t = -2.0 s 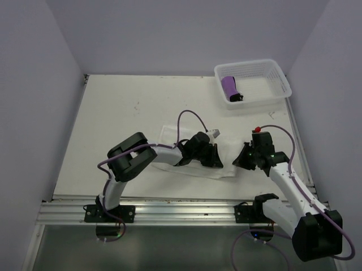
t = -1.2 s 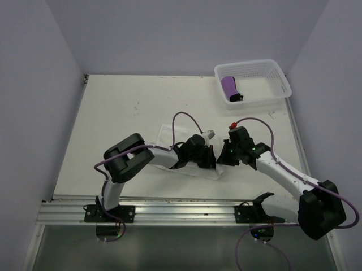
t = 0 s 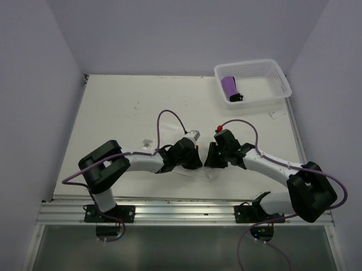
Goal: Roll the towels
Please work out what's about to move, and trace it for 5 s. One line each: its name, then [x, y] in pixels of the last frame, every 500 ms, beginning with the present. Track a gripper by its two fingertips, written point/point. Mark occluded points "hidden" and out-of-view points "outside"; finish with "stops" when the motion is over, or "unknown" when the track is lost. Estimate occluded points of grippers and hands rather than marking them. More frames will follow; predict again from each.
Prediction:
robot's left gripper: [202, 164]/[202, 164] [196, 163]/[196, 163] [198, 170]/[201, 171] [206, 169]/[206, 169] [209, 167]/[209, 167] [201, 172]/[201, 172] stops
robot's right gripper: [205, 165]/[209, 166] [201, 163]/[209, 166] [199, 161]/[207, 165] [198, 161]/[205, 165] [197, 161]/[205, 165] [196, 161]/[205, 165] [199, 151]/[208, 156] [223, 135]/[232, 140] [224, 165]/[231, 170] [221, 152]/[221, 152] [216, 138]/[216, 138]

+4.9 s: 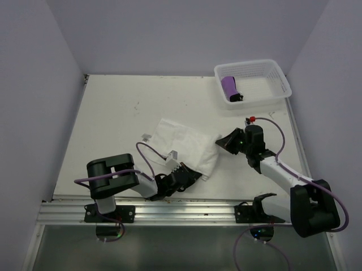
robot's left gripper: [200, 174]/[200, 174] [200, 174]/[200, 174] [192, 176]/[192, 176] [188, 159]/[188, 159] [212, 146]/[212, 146] [208, 157]/[208, 157] stops
robot's right gripper: [216, 142]/[216, 142] [213, 142]/[213, 142] [211, 139]/[211, 139] [211, 139]/[211, 139] [212, 139]/[212, 139] [211, 139]/[211, 139] [211, 137]/[213, 138] [219, 123]/[226, 127] [215, 155]/[224, 162] [210, 150]/[217, 158] [207, 149]/[212, 155]

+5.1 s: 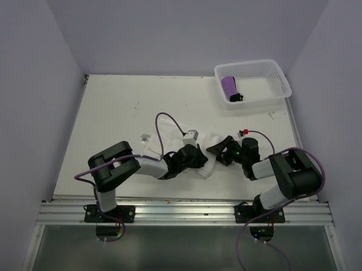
white towel: [182, 147] [181, 148] [185, 150] [194, 151] [202, 152] [203, 152] [200, 151] [199, 151] [199, 151] [198, 151] [194, 151]
robot's left gripper: [207, 159]/[207, 159] [206, 159]/[206, 159] [201, 159]/[201, 159] [200, 160]/[200, 160] [201, 161]/[201, 161] [207, 163]/[207, 163] [210, 166]/[222, 171] [219, 166]/[234, 179] [221, 162]/[236, 173] [222, 168]/[222, 168] [214, 170]/[215, 170]
robot's right gripper: [207, 149]/[211, 155] [209, 152]/[211, 154] [214, 152]/[216, 153] [223, 152]/[226, 153] [230, 152]/[233, 152] [230, 151]/[233, 151] [226, 149]/[229, 149] [225, 150]/[228, 150] [224, 151]/[227, 151] [223, 151]/[226, 151] [220, 153]/[223, 154]

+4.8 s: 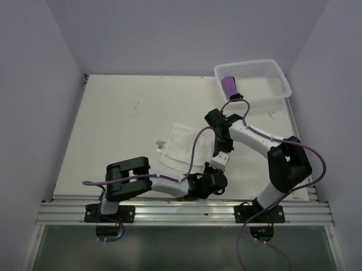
white towel: [196, 151] [191, 152] [190, 154] [190, 155] [189, 156] [188, 156] [188, 160] [183, 164] [181, 165] [178, 169] [178, 174]
robot's left gripper: [218, 169]/[219, 169] [211, 172]/[211, 173] [208, 175]/[209, 176] [207, 178]/[208, 178] [207, 178]/[207, 178] [203, 179]/[204, 179] [199, 181]/[199, 181] [196, 185]/[197, 185] [194, 186]/[194, 186] [192, 190]/[192, 190] [191, 198]/[191, 198]
robot's right gripper: [222, 152]/[225, 152] [217, 156]/[222, 157] [219, 153]/[228, 154] [218, 150]/[230, 152] [218, 151]/[227, 153] [219, 154]/[224, 155] [219, 158]/[223, 159] [215, 159]/[219, 160] [212, 158]/[216, 159] [209, 159]/[214, 159] [205, 132]/[213, 133]

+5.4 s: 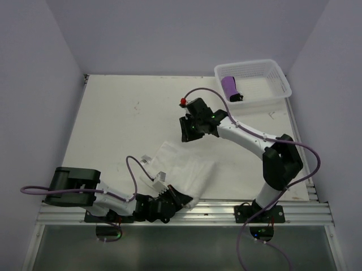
white towel: [178, 174] [178, 174] [181, 170] [187, 165] [192, 159] [196, 155] [196, 155] [196, 155] [196, 155] [194, 156] [191, 156]
robot's left gripper: [191, 198]/[191, 198] [191, 198]/[191, 198] [191, 198]/[191, 198] [189, 195]/[190, 194] [192, 182]/[193, 182] [194, 181]/[194, 181] [194, 181]/[195, 181] [194, 182]/[195, 182] [194, 182]/[195, 182] [194, 182]/[194, 182] [191, 182]/[191, 182]
robot's right gripper: [183, 140]/[187, 139] [183, 155]/[191, 150] [187, 158]/[190, 156] [193, 153]/[193, 153] [207, 144]/[207, 144] [208, 144]/[213, 143] [212, 140]/[222, 139] [217, 139]/[218, 138] [217, 151]/[217, 151] [217, 157]/[218, 157] [215, 158]/[216, 157]

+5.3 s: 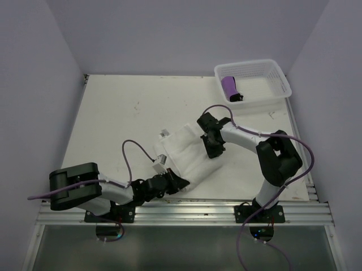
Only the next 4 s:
white towel: [189, 157] [187, 157] [185, 158] [184, 158] [184, 158] [183, 158] [182, 158] [180, 158] [177, 158]
robot's right gripper: [212, 158]/[214, 157] [211, 156]/[215, 155] [213, 147]/[221, 145] [220, 141]/[235, 142] [214, 158]/[227, 164] [206, 164]/[216, 171] [204, 162]/[213, 170] [200, 159]/[210, 167] [198, 157]/[204, 162]

